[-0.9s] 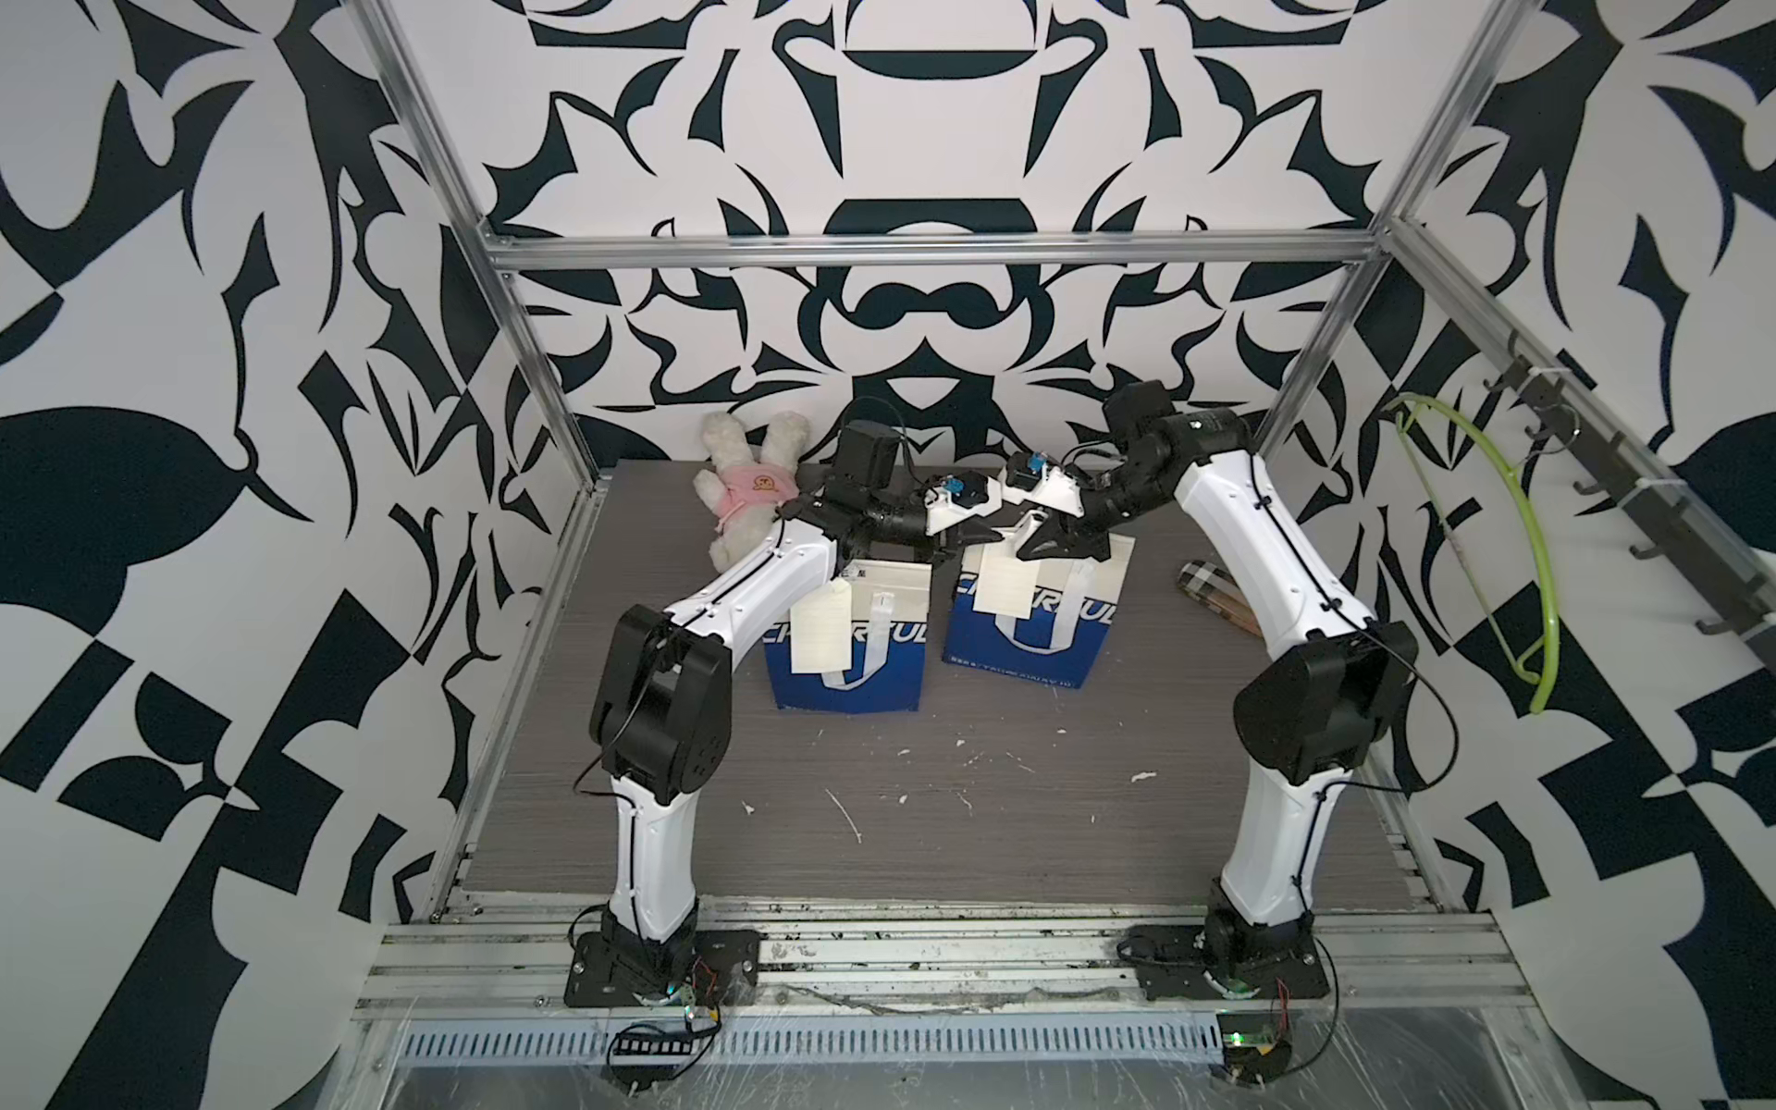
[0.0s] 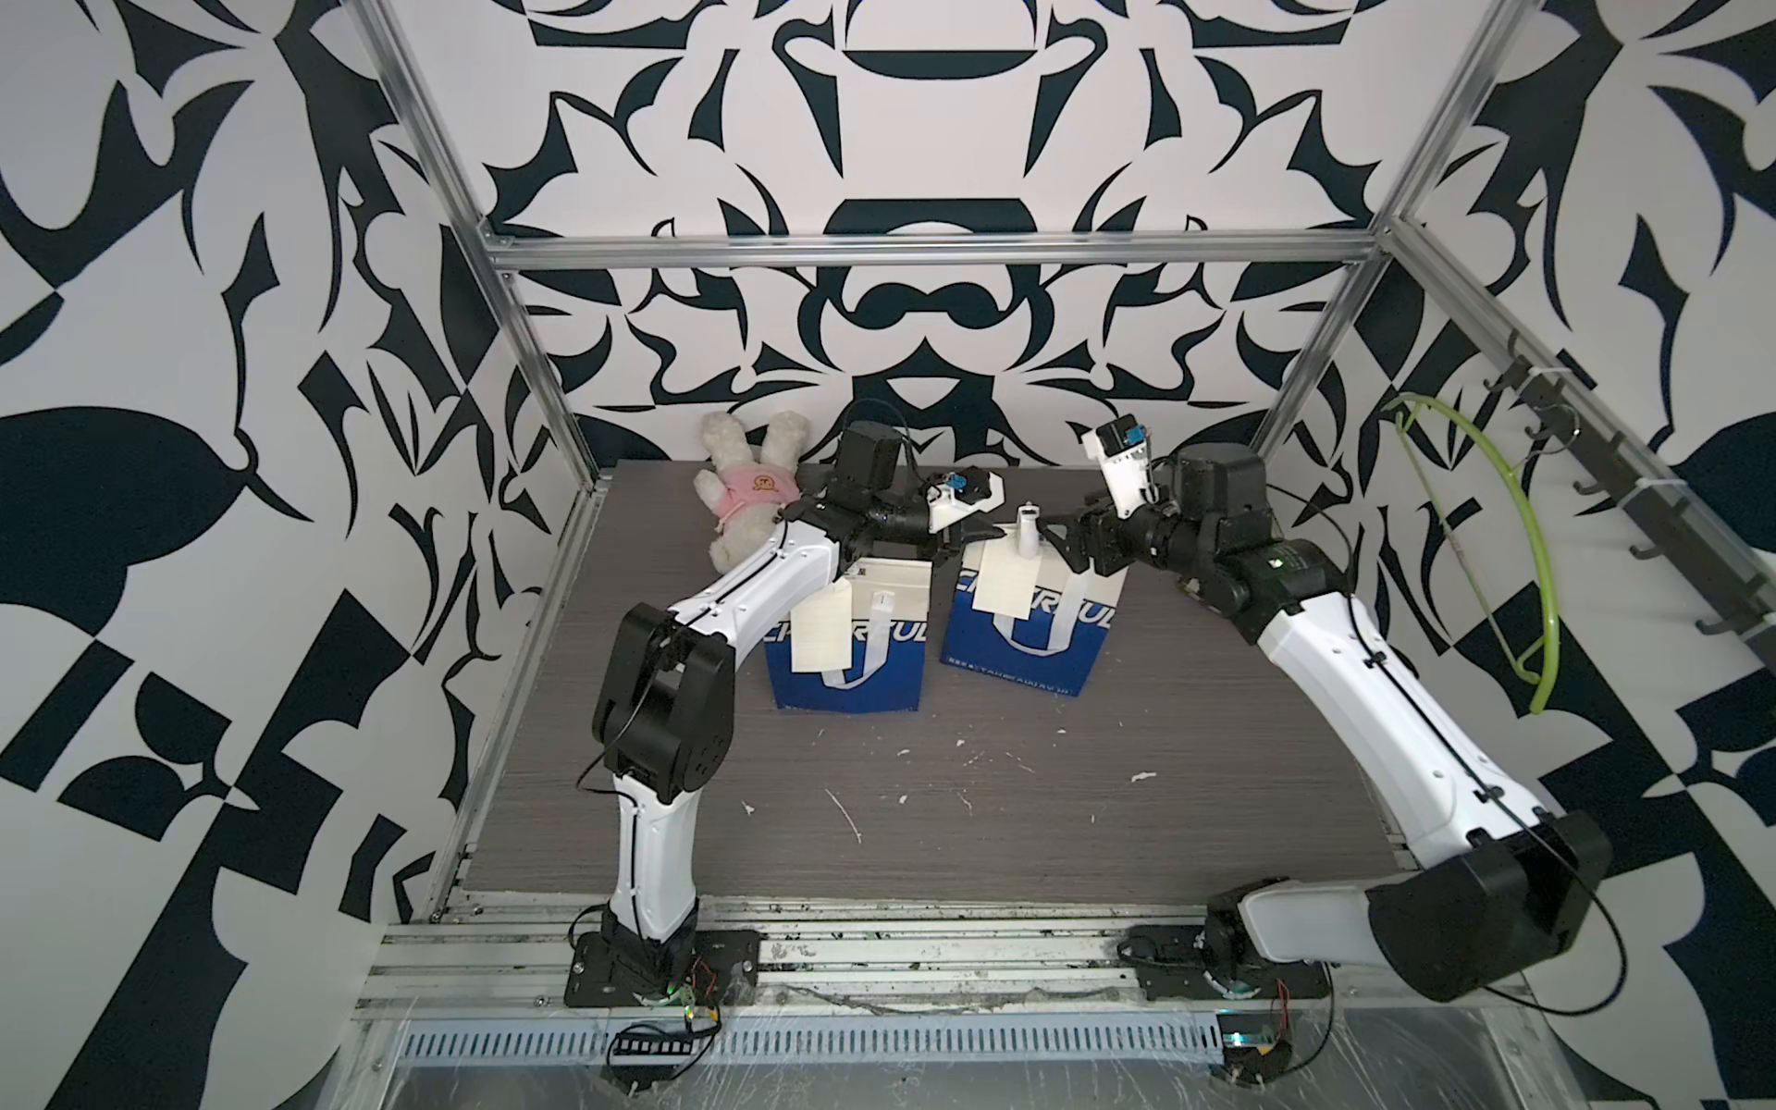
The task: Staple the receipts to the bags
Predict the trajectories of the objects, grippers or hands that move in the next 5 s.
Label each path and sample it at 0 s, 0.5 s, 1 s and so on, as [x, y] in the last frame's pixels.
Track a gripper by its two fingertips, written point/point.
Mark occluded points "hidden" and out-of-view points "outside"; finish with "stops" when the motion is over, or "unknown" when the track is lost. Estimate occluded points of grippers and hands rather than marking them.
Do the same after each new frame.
small white stapler: [1027, 530] [1030, 529] [1038, 527] [1094, 498] [1174, 616] [1155, 714] [1123, 729] [1117, 723] [1116, 721] [1116, 722] [1116, 741]
left gripper: [1005, 533]/[1002, 505] [1005, 532]/[1001, 501] [1005, 530]/[999, 500] [1005, 550]/[996, 507] [1016, 536]/[1001, 472] [973, 462]/[927, 408] [807, 538]/[800, 495] [732, 610]/[728, 578] [694, 660]/[674, 641] [716, 658]/[702, 633] [710, 649]/[694, 619]
right gripper: [1052, 547]/[1043, 522] [1017, 552]/[1010, 526] [1032, 541]/[1027, 511] [1089, 512]/[1083, 481] [1164, 625]/[1176, 608] [1148, 703]/[1170, 703] [1118, 709]/[1143, 717] [1121, 691]/[1137, 680] [1132, 674]/[1135, 638] [1116, 688]/[1118, 652] [1113, 683]/[1116, 647]

